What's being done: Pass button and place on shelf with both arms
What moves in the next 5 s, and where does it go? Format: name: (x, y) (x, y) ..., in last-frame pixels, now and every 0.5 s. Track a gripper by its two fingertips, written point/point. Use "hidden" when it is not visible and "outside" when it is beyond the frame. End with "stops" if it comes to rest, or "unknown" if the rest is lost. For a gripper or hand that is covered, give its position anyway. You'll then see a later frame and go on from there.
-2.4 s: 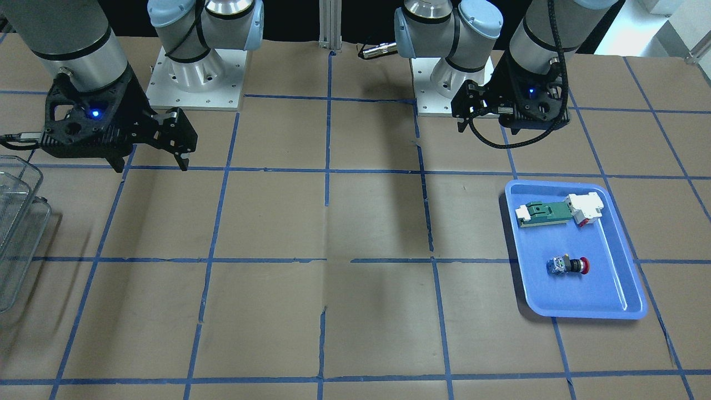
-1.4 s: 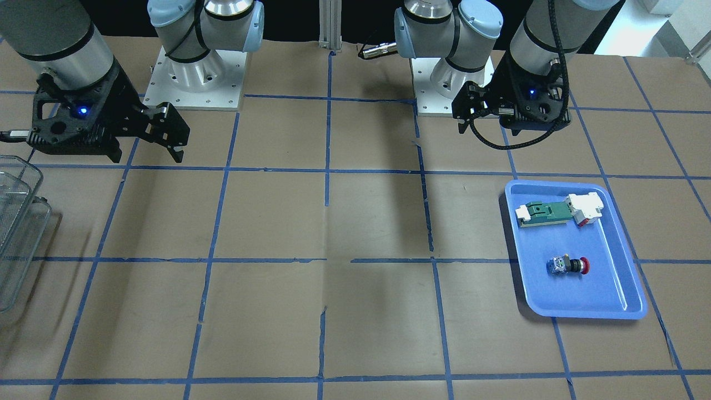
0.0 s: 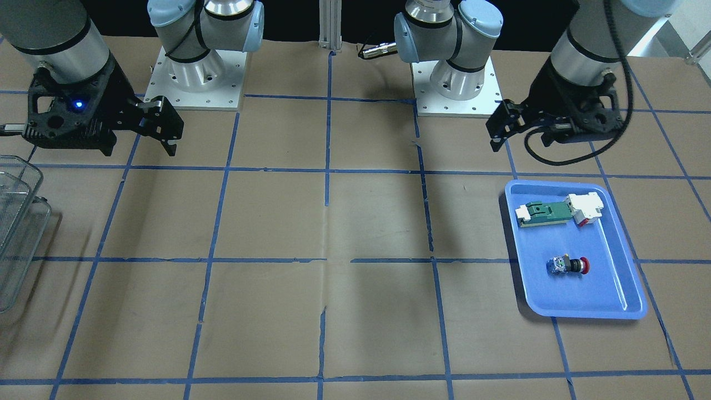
robot's left gripper: (543, 144)/(497, 149) (616, 164)/(587, 185) (642, 180)/(635, 209) (637, 211)/(643, 245) (625, 237)/(635, 272) (603, 246)/(615, 283) (584, 252)/(599, 289) (579, 254)/(592, 289) (579, 255)/(590, 288) (577, 257)/(587, 286) (576, 262)/(581, 279)

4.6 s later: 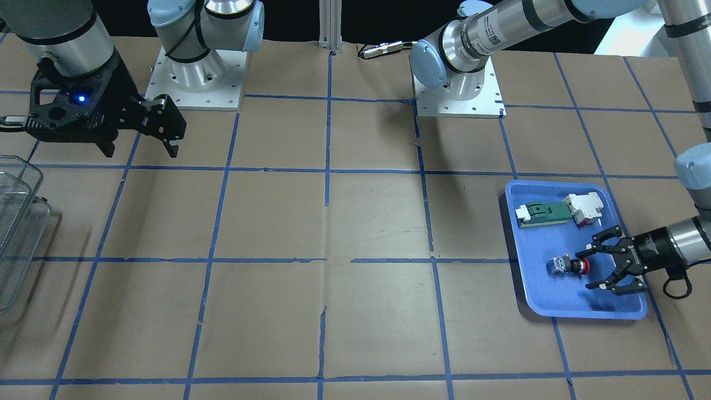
red-capped push button: (568, 266) (569, 263) (570, 260) (572, 255) (499, 240) (428, 226) (369, 218) (310, 209) (288, 204) (276, 200) (270, 198)
robot's left gripper: (577, 257)/(586, 286) (576, 262)/(581, 278) (577, 256)/(582, 272) (579, 251)/(584, 268) (531, 248)/(537, 267) (433, 217)/(435, 237) (356, 205)/(357, 226) (314, 205)/(317, 225) (294, 198)/(297, 218) (286, 193)/(289, 213) (282, 191)/(285, 211)
robot's right gripper: (173, 153)/(114, 152) (173, 153)/(114, 152) (173, 152)/(114, 152) (173, 152)/(114, 151) (174, 149)/(114, 150) (177, 142)/(117, 155) (198, 130)/(147, 161) (190, 133)/(153, 172) (208, 139)/(186, 183) (237, 159)/(224, 203) (249, 169)/(239, 213)

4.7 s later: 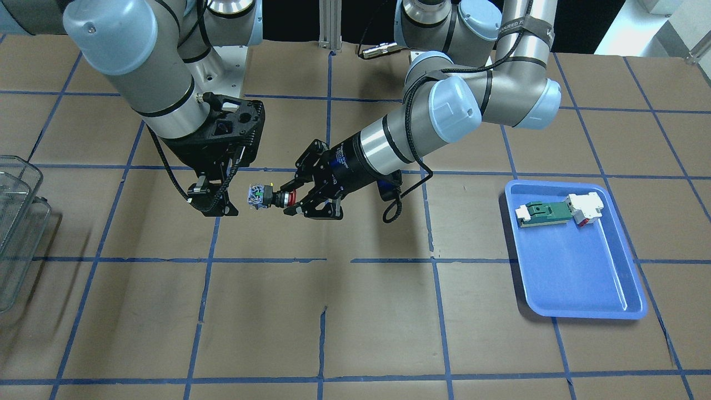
red-capped push button: (271, 198) (269, 197) (266, 197) (264, 197) (264, 196) (263, 193) (264, 193) (236, 201) (174, 218) hidden hidden
robot's left gripper: (284, 193)/(287, 212) (280, 190)/(283, 210) (277, 191)/(280, 210) (277, 190)/(280, 210) (276, 190)/(280, 210) (275, 187)/(279, 207) (276, 177)/(282, 209) (285, 173)/(296, 219) (351, 216)/(367, 260) (456, 240)/(460, 278) (526, 198)/(502, 226)
robot's right gripper: (244, 166)/(233, 211) (251, 170)/(241, 214) (262, 173)/(253, 217) (265, 175)/(258, 215) (262, 188)/(258, 208) (261, 188)/(258, 208) (261, 188)/(257, 208) (253, 191)/(249, 210) (136, 216)/(123, 237) outside outside

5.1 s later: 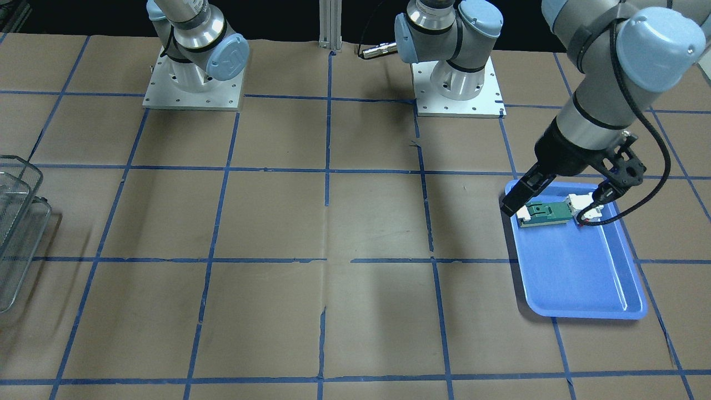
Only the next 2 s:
robot's left gripper: (535, 185)/(507, 211) (532, 141)/(495, 162) (527, 141)/(482, 149) (519, 134)/(473, 139) (507, 126)/(458, 123)
robot's right gripper: outside outside (104, 155)/(64, 198) (212, 141)/(163, 169) (187, 143)/(129, 157)

